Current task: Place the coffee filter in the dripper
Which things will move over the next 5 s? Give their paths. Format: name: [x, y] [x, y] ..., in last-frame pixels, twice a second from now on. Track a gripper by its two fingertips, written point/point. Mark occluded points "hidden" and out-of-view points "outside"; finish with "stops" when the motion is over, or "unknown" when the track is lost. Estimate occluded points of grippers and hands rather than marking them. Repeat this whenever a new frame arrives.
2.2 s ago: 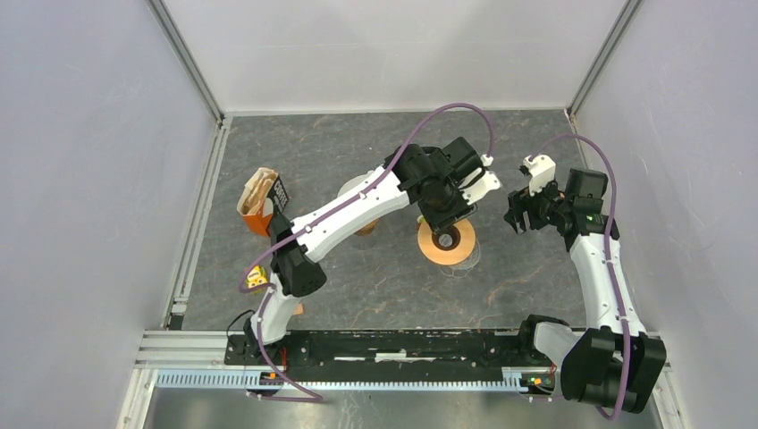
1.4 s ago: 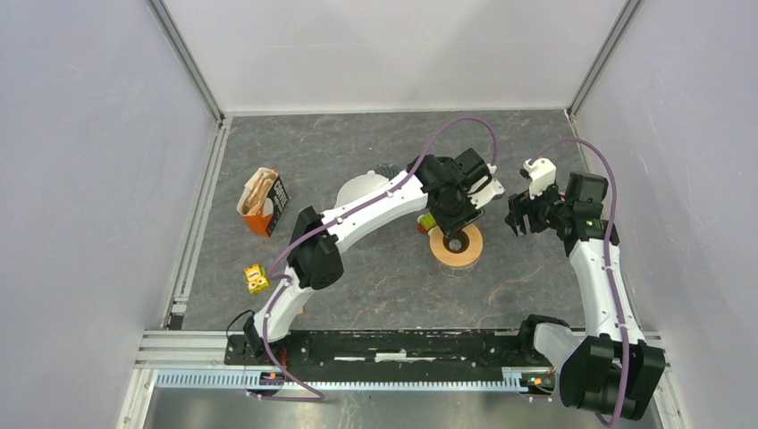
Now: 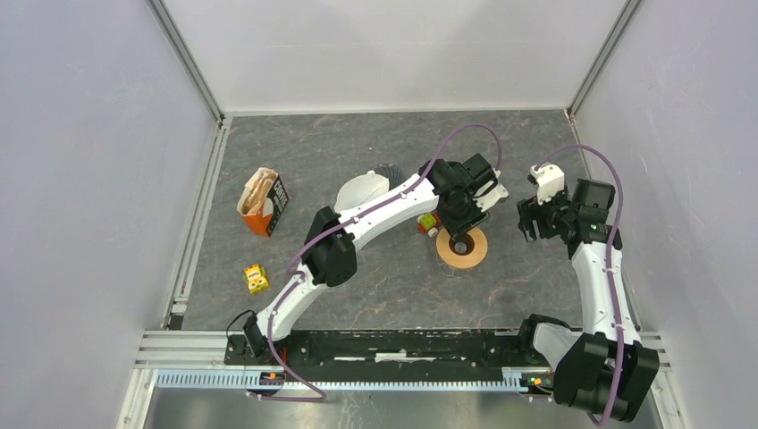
robot's left gripper: [451, 228]/[458, 240] [448, 228]/[456, 240] [451, 219]/[462, 236] [444, 199]/[457, 218] [402, 132]/[424, 159] [392, 160]/[414, 190] [386, 238]/[400, 266] [324, 223]/[345, 254] [243, 199]/[280, 207] [229, 191]/[264, 192] [233, 186]/[269, 188]
robot's right gripper: [520, 224]/[544, 213] [519, 225]/[543, 213] [519, 226]/[543, 214] [510, 213]/[532, 200] [450, 179]/[468, 161] [440, 181]/[457, 162] [450, 190]/[468, 170] [452, 189]/[471, 168] [447, 189]/[465, 168] [431, 184]/[448, 163] [399, 166]/[413, 152]

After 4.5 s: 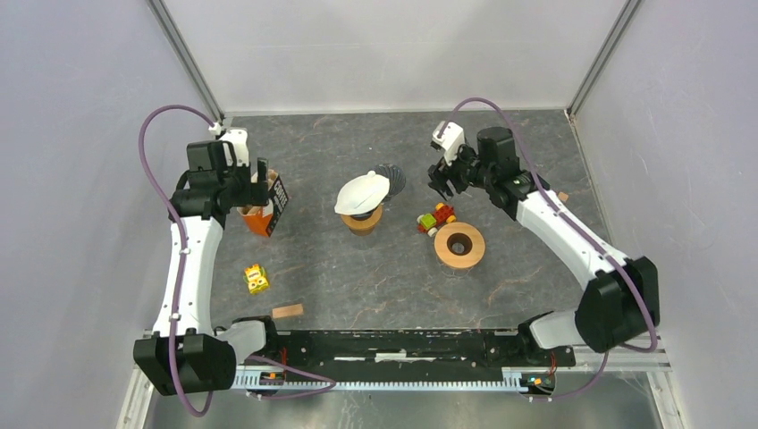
ribbed glass dripper: [387, 180] [387, 180] [387, 180] [389, 179] [407, 169] [453, 179] [460, 224] [462, 240] stops
robot's left gripper: [230, 191]/[265, 192] [233, 186]/[269, 188] [240, 178]/[275, 182] [243, 177]/[278, 181] [250, 164]/[284, 170] [340, 149]/[367, 173] [411, 162]/[431, 191] [431, 175]/[449, 205] [436, 196]/[452, 223] [437, 208]/[451, 231] [437, 212]/[451, 234]
robot's right gripper: [429, 183]/[445, 162] [398, 166]/[412, 152] [394, 180]/[407, 170] [395, 178]/[399, 176] [418, 158]/[418, 158] [467, 163]/[467, 163] [472, 213]/[472, 213] [473, 225]/[473, 225] stops

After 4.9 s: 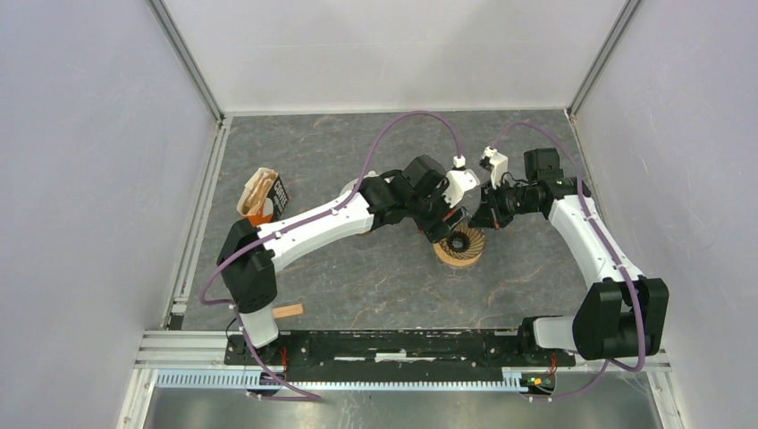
robot's left gripper: [437, 212]/[451, 234] [436, 217]/[448, 236] [438, 216]/[450, 234] [446, 218]/[452, 226] [449, 220]/[451, 223] [451, 221]/[453, 223] [451, 222]/[453, 224] [451, 222]/[453, 223] [453, 223]/[454, 224] [455, 223]/[456, 224] [454, 229]/[456, 230]
robot's right gripper: [471, 223]/[471, 223] [472, 220]/[472, 220] [471, 218]/[471, 218] [471, 218]/[471, 218] [472, 220]/[473, 219] [474, 222]/[484, 215] [478, 230]/[487, 221] [479, 232]/[484, 227] stops

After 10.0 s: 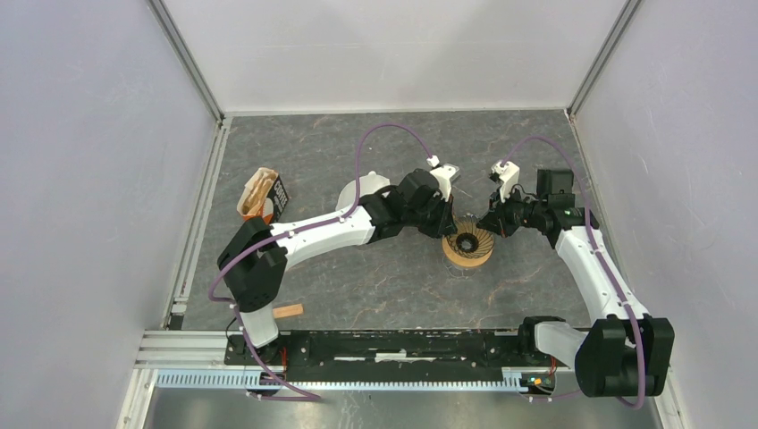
robot's left gripper: [454, 233]/[455, 234] [453, 232]/[455, 232] [453, 234]/[460, 238] [439, 226]/[456, 236] [442, 224]/[460, 237] [454, 236]/[463, 243] [447, 222]/[464, 234] [389, 134]/[412, 147] [266, 179]/[284, 181] [253, 186]/[265, 187] [255, 190]/[265, 190]
robot's right gripper: [477, 224]/[478, 223] [476, 224]/[478, 222] [476, 230]/[481, 225] [478, 218]/[489, 207] [479, 216]/[490, 204] [484, 214]/[495, 202] [485, 213]/[497, 200] [483, 191]/[497, 177] [477, 200]/[490, 186] [476, 206]/[489, 192] [475, 209]/[488, 195]

